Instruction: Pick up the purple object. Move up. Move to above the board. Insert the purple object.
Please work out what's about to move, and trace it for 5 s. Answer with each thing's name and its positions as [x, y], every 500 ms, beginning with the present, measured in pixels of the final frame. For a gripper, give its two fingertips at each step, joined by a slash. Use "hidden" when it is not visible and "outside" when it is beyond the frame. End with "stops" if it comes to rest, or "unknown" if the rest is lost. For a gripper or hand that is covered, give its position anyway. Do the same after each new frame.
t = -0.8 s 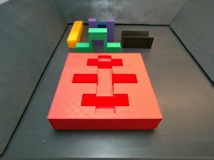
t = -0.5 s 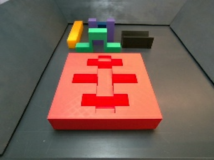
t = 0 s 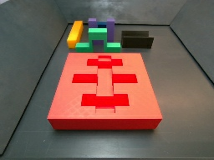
purple U-shaped block: [101, 32] [101, 32] [101, 32] [101, 32] [101, 32] [101, 32] [102, 31] [103, 31] [104, 31] [105, 25] [105, 9]
gripper: outside [128, 1]/[106, 2] [132, 11]/[111, 12] [125, 18]/[104, 18] [123, 24]/[103, 23] [122, 28]/[101, 27] [116, 28]/[107, 27] [117, 28]/[108, 27] [118, 28]/[109, 28] [120, 24]/[111, 24] outside

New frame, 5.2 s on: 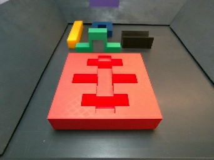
purple U-shaped block: [104, 1] hidden hidden [84, 0] [96, 20] [106, 60] [107, 81] [107, 84] [107, 83] [107, 83] [106, 85]
gripper: outside outside outside outside [130, 9]/[107, 9] [137, 55]/[115, 55] [136, 78]/[115, 78] [135, 79]/[115, 79] [135, 77]/[115, 77] [135, 76]/[115, 77] [133, 78]/[114, 78]

